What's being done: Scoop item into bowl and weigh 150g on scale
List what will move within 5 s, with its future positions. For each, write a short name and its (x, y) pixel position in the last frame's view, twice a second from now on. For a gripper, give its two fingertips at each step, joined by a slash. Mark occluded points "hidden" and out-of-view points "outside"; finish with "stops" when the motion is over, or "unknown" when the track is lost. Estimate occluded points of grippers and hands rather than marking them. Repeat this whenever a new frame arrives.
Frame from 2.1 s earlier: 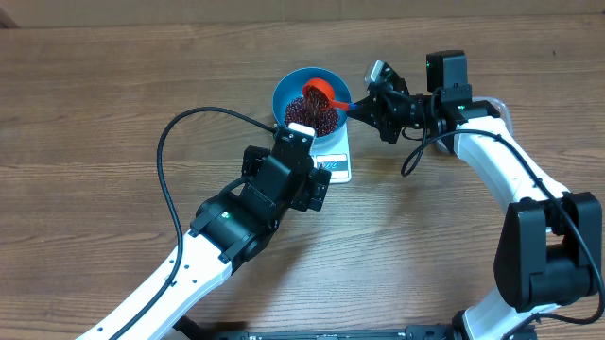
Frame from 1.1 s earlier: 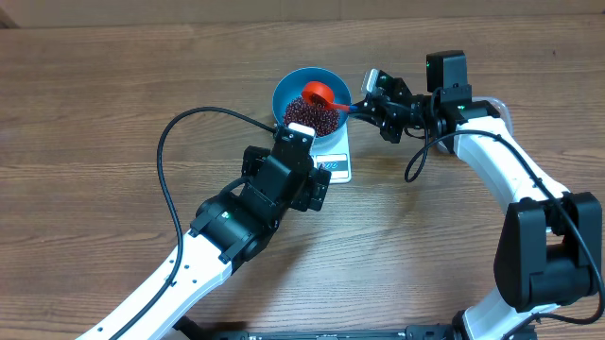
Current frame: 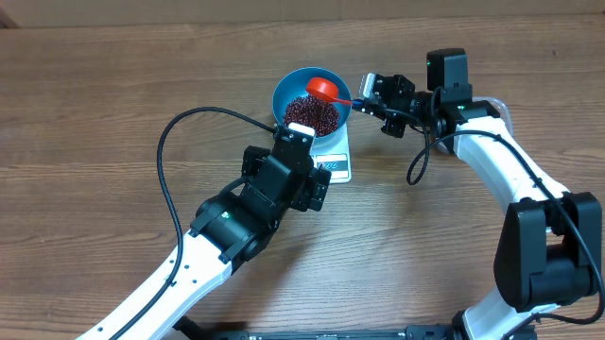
red measuring scoop: (329, 93) (359, 86) (415, 78) (478, 92) (495, 117) (487, 129) (475, 134) (463, 133) (462, 132) (465, 130) (471, 127)
robot's right gripper: (356, 104)/(356, 104) (371, 94)/(371, 94) (439, 94)/(439, 94) (486, 115)/(487, 115) (500, 131)/(500, 131) (491, 146)/(491, 146) (480, 149)/(480, 149) (461, 147)/(462, 147) (457, 144)/(457, 144) (466, 142)/(466, 142) (483, 141)/(483, 141)

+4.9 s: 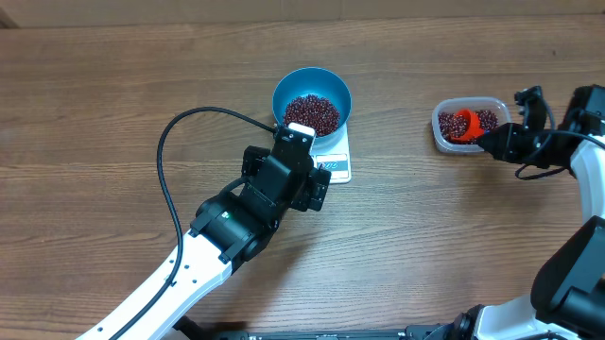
red measuring scoop: (469, 127) (474, 117) (458, 100) (419, 91) (367, 89) (355, 90) (343, 90) (336, 90) stops
robot's right gripper: (480, 141)/(480, 141) (491, 135)/(491, 135) (483, 120)/(483, 120) (438, 110)/(438, 110) (392, 109)/(392, 109) (364, 109)/(364, 109) (359, 107)/(359, 107) stops

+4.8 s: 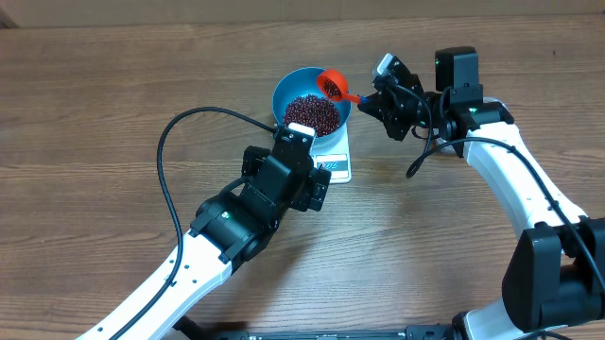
red measuring scoop: (337, 88) (337, 88) (337, 88) (337, 89) (336, 91) (341, 90) (369, 84) (397, 78) (454, 99) (468, 122) (476, 124)
robot's right gripper: (362, 104)/(362, 104) (362, 104)/(362, 104) (362, 104)/(362, 104) (362, 104)/(362, 104) (362, 104)/(362, 104) (362, 106)/(362, 106) (362, 99)/(362, 99) (402, 97)/(402, 97) (471, 124)/(471, 124) (468, 140)/(468, 140) (481, 135)/(481, 135)

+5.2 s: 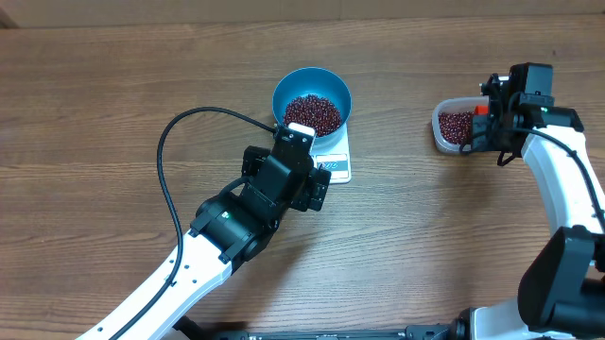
red measuring scoop: (482, 119) (469, 125) (460, 130) (472, 125) (479, 115) (448, 102) (388, 93) (354, 96) (340, 94) stops
robot's right gripper: (483, 136)/(483, 136) (464, 141)/(464, 141) (463, 141)/(463, 141) (484, 139)/(484, 139) (493, 135)/(493, 135) (473, 120)/(473, 120) (411, 113)/(411, 113) (370, 117)/(370, 117) (365, 110)/(365, 110) stops

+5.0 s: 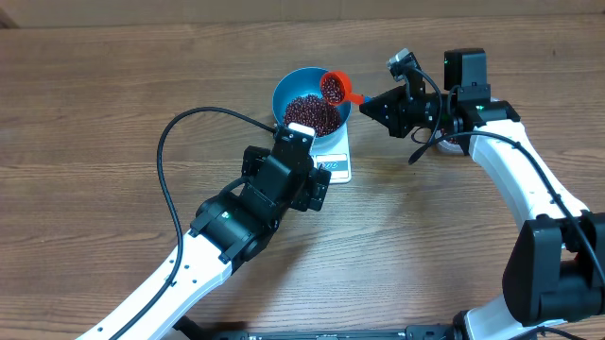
red measuring scoop: (341, 91) (337, 90) (337, 90) (338, 92) (338, 91) (367, 87) (433, 83) (470, 92) (474, 105) (478, 118) (443, 103)
robot's right gripper: (364, 107)/(364, 107) (361, 106)/(361, 106) (361, 106)/(361, 106) (361, 108)/(361, 108) (360, 108)/(360, 108) (390, 101)/(390, 101) (463, 100)/(463, 100) (500, 118)/(500, 118) (499, 136)/(499, 136) (479, 138)/(479, 138) (490, 133)/(490, 133)

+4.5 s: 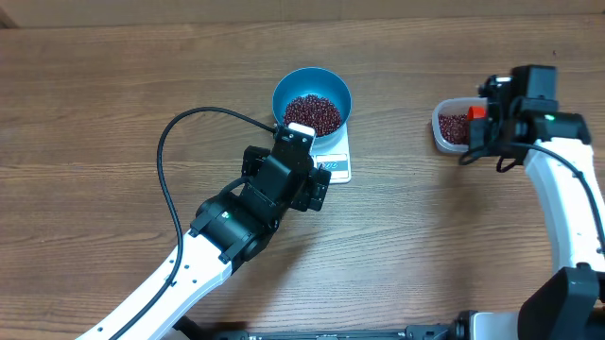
red measuring scoop: (478, 118) (443, 103) (407, 87) (372, 72) (353, 83) (334, 94) (333, 98) (332, 106) (320, 111) (320, 109) (320, 106)
robot's right gripper: (479, 138)/(479, 138) (490, 133)/(490, 133) (447, 92)/(447, 92) (389, 94)/(389, 94) (344, 112)/(344, 112) (341, 117)/(341, 117) (347, 114)/(347, 114) (346, 120)/(346, 120) (334, 125)/(334, 125) (334, 122)/(334, 122) (339, 111)/(339, 111)

